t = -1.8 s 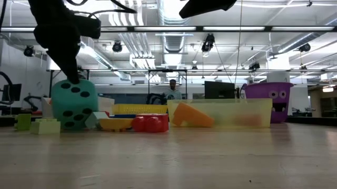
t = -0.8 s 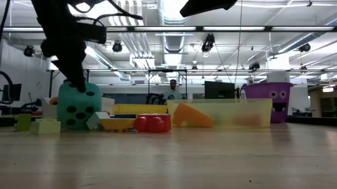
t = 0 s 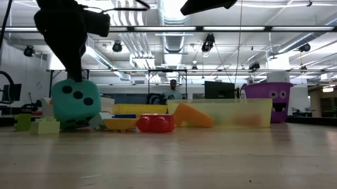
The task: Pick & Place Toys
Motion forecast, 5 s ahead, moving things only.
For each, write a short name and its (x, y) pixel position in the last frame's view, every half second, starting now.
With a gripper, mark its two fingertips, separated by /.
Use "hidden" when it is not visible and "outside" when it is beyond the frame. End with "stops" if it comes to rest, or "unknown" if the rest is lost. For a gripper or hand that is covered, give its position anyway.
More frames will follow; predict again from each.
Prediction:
teal foam die: (77, 104) (78, 104) (76, 104) (76, 104) (78, 105) (82, 106) (82, 106) (82, 106) (79, 105) (74, 102) (82, 87)
red rounded brick: (155, 123) (156, 123) (157, 123) (157, 123) (159, 123) (162, 123) stops
yellow curved brick: (121, 124) (121, 124) (122, 124) (122, 124) (124, 124) (127, 124) stops
light blue brick: (100, 121) (101, 121) (101, 121) (101, 121) (103, 121) (107, 121) stops
robot's left gripper: (80, 81)/(79, 80) (81, 84)/(81, 83) (81, 81)/(76, 78) (76, 83)/(73, 84) (79, 85)/(79, 85) (81, 98)/(83, 101) (77, 101)/(77, 103) (79, 99)/(78, 101) (80, 92)/(79, 93) (80, 84)/(79, 84) (87, 67)/(87, 67)

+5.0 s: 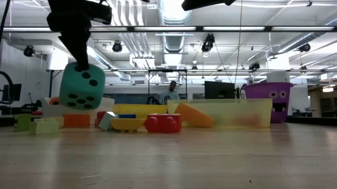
teal foam die: (82, 87) (71, 104) (70, 105) (72, 105) (74, 104) (73, 104) (70, 104) (66, 104) (64, 104) stops
pale green brick: (44, 126) (44, 126) (42, 126) (41, 126) (41, 126) (40, 126) (36, 126) (31, 126) stops
robot's left gripper: (87, 67)/(87, 67) (78, 85)/(78, 85) (72, 92)/(70, 91) (85, 89)/(73, 93) (83, 90)/(69, 93) (83, 84)/(71, 84) (85, 86)/(76, 83) (82, 87)/(66, 78) (84, 81)/(70, 74) (82, 75)/(70, 72) (82, 78)/(65, 75)

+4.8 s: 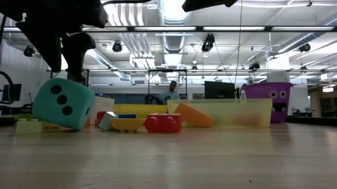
teal foam die: (63, 104) (64, 104) (63, 105) (63, 108) (65, 108) (65, 107) (64, 107) (65, 106) (68, 104) (70, 102) (74, 97)
robot's left gripper: (78, 77)/(59, 71) (78, 89)/(59, 92) (82, 87)/(67, 93) (79, 99)/(65, 110) (79, 102)/(67, 114) (76, 105)/(69, 113) (77, 104)/(69, 111) (75, 93)/(71, 96) (76, 83)/(76, 83) (75, 83)/(75, 83) (78, 79)/(78, 79)

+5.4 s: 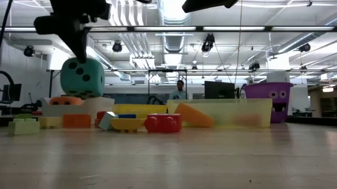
teal foam die: (82, 78) (84, 69) (89, 77) (94, 85) (98, 90) (95, 101) (94, 109) stops
robot's left gripper: (86, 60)/(86, 60) (86, 53)/(86, 53) (92, 61)/(92, 61) (96, 71)/(96, 71) (96, 77)/(96, 77) (93, 70)/(93, 70) (92, 72)/(92, 72) (88, 77)/(88, 79) (64, 78)/(61, 77) (50, 73)/(49, 71) (31, 95)/(10, 98)

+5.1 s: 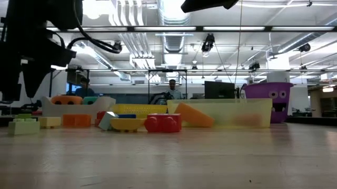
pale green brick: (24, 127) (24, 127) (24, 127) (24, 127) (24, 127) (24, 127) (23, 127) (38, 116) hidden hidden hidden
lime green brick: (23, 122) (23, 122) (20, 122) (8, 124) (3, 124) (4, 124) hidden (4, 124) stops
robot's left gripper: (31, 97)/(11, 99) (32, 110)/(10, 113) (30, 116)/(13, 120) (23, 120)/(8, 123) (32, 110)/(12, 110) (44, 118)/outside (41, 129)/(1, 135) (35, 129)/(22, 131) (90, 28)/(83, 13) outside outside
robot's right gripper: outside/(184, 10) outside/(183, 9) outside/(183, 8) outside/(183, 8) outside/(183, 8) outside/(183, 9) outside/(182, 8) outside/(181, 7) outside outside outside

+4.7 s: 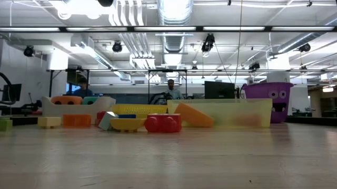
pale green brick: hidden hidden hidden hidden hidden hidden hidden (156, 11) (173, 49) (190, 87) (195, 102)
robot's left gripper: outside outside outside outside outside outside (113, 12)/outside (105, 32)/(97, 0) (103, 36)/(95, 5) (100, 40)/(92, 11) (100, 40)/(91, 12)
robot's right gripper: outside outside outside outside outside outside outside (156, 12)/(163, 9) (182, 65)/(187, 61) (191, 91)/(193, 88) (193, 100)/(196, 97)

